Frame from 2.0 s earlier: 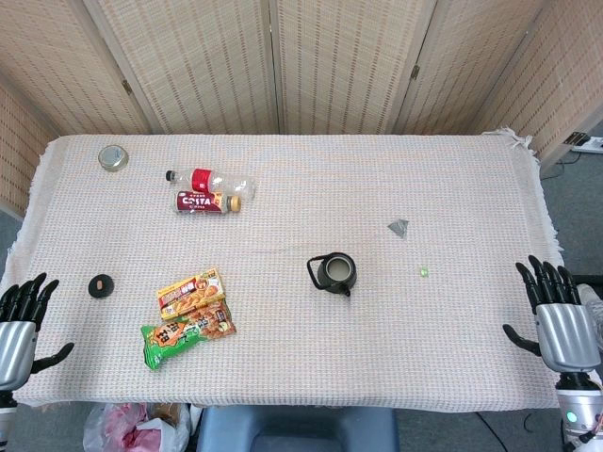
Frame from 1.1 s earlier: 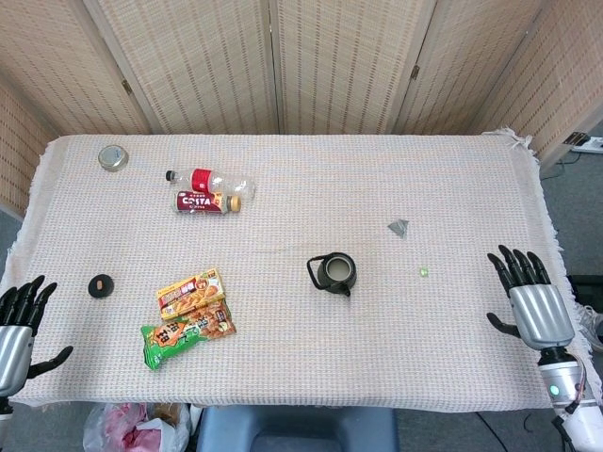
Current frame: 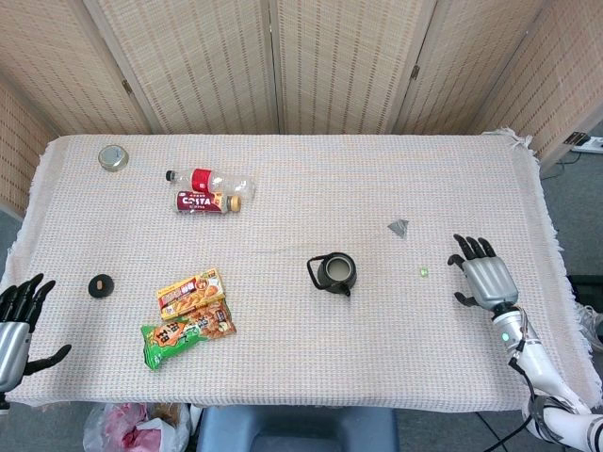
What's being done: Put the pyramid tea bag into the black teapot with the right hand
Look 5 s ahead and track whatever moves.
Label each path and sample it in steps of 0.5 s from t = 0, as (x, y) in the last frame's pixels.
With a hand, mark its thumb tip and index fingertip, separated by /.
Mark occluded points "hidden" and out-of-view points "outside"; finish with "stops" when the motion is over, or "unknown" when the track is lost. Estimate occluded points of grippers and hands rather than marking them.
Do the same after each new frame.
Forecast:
grey pyramid tea bag: (399, 228) (399, 228) (399, 228) (399, 228) (399, 228) (399, 228) (399, 228) (394, 226) (380, 220) (364, 231) (351, 238)
left robot hand: (70, 346)/(54, 281) (69, 347)/(54, 282) (67, 347)/(52, 281) (66, 346)/(51, 281) (66, 345)/(51, 280) (65, 345)/(50, 280) (66, 345)/(51, 280) (68, 346)/(53, 280) (65, 345)/(50, 279) (61, 346)/(44, 280) (57, 347)/(39, 280)
right robot hand: (455, 294)/(449, 264) (439, 287)/(435, 264) (431, 283)/(427, 263) (426, 281)/(424, 265) (424, 277)/(423, 266) (424, 276)/(424, 267) (423, 268)/(423, 258) (417, 252)/(418, 241) (403, 235)/(403, 225) (379, 228)/(378, 218) (359, 229)/(358, 218)

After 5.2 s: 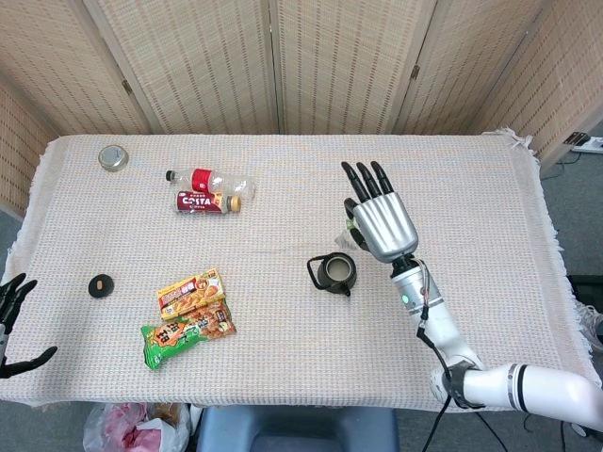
grey pyramid tea bag: (346, 241) (344, 275) (342, 263) (341, 262) hidden hidden hidden hidden (336, 267) stops
left robot hand: (56, 347)/(37, 281) (54, 348)/(33, 281) (53, 347)/(31, 280) (53, 347)/(31, 280) (51, 347)/(28, 280) (48, 347)/(24, 280) (47, 347)/(23, 280) (51, 347)/(28, 280) (54, 346)/(33, 280) (52, 347)/(30, 280) (50, 347)/(26, 280)
right robot hand: (351, 229)/(351, 218) (349, 233)/(347, 223) (346, 229)/(344, 219) (343, 234)/(341, 224) (331, 256)/(326, 246) (317, 282)/(309, 272) (320, 299)/(311, 289) (339, 287)/(330, 269) (355, 274)/(346, 250) (345, 280)/(336, 261) (343, 282)/(334, 266)

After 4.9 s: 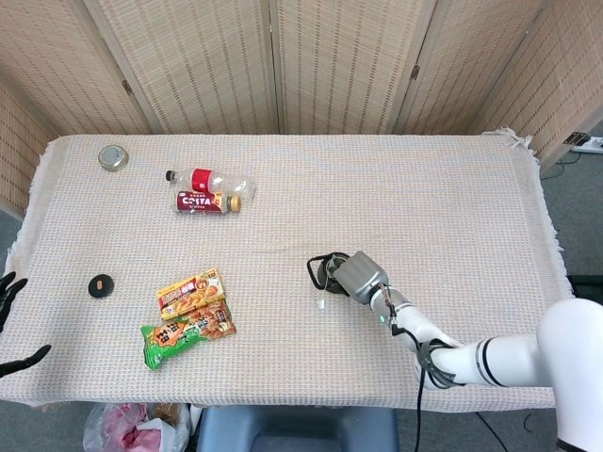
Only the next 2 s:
left robot hand: (50, 347)/(26, 280) (50, 347)/(26, 280) (54, 347)/(32, 281) (64, 352)/(46, 286) (66, 352)/(50, 287)
right robot hand: (343, 282)/(334, 266) (343, 283)/(334, 268) (352, 283)/(340, 259) (418, 287)/(394, 247) (511, 328)/(517, 268)

